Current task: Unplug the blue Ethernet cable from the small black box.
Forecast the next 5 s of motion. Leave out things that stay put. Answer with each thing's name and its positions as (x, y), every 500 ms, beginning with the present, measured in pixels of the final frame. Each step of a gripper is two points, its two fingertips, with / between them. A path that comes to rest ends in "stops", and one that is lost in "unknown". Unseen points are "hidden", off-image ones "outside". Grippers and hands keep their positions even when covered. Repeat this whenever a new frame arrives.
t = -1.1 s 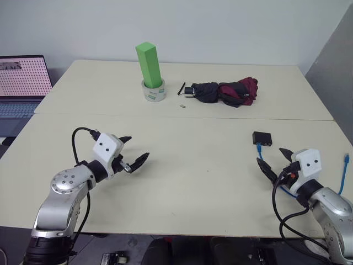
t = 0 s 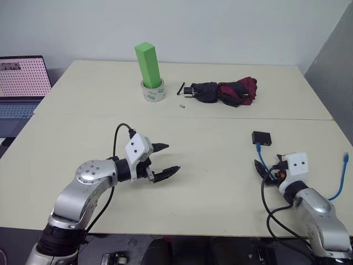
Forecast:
small black box: (261, 139) (262, 138) (257, 137) (220, 142) (184, 147) (180, 149) (181, 151) (182, 156) (183, 157) (183, 157) (181, 159)
blue Ethernet cable: (305, 180) (305, 180) (303, 181) (285, 173) (267, 165) (265, 165) (264, 166) (263, 169) (264, 169) stops
left gripper: (169, 146)/(180, 167) (177, 148)/(186, 171) (177, 149)/(187, 171) (176, 146)/(184, 164) (177, 143)/(183, 157) (183, 145)/(186, 154) (183, 147)/(186, 155) (185, 153)/(186, 160) (186, 153)/(187, 160) (186, 153)/(187, 161) (184, 156)/(185, 163)
right gripper: (254, 160)/(277, 155) (252, 146)/(268, 145) (255, 147)/(259, 146) (226, 150)/(229, 148) (198, 153)/(199, 149) (194, 154)/(195, 150) (195, 160)/(196, 149) (195, 165)/(199, 141) (194, 165)/(196, 150) (192, 165)/(193, 159) (195, 165)/(195, 161)

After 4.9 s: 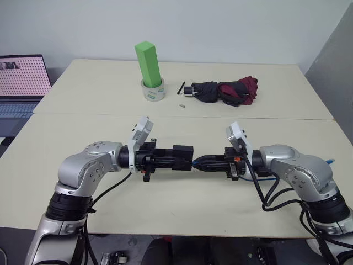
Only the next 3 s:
small black box: (183, 158) (177, 164) (167, 150) (154, 127) (147, 127) (143, 131) (139, 134)
blue Ethernet cable: (264, 171) (268, 172) (270, 167) (272, 161) stops
left gripper: (185, 155)/(186, 162) (181, 161)/(180, 169) (169, 147)/(172, 155) (153, 124)/(161, 130) (138, 130)/(150, 137) (126, 140)/(141, 149) (115, 149)/(132, 161)
right gripper: (192, 165)/(193, 161) (203, 163)/(203, 159) (203, 156)/(207, 146) (202, 155)/(212, 134) (203, 156)/(213, 136) (210, 157)/(222, 138) (217, 158)/(230, 139)

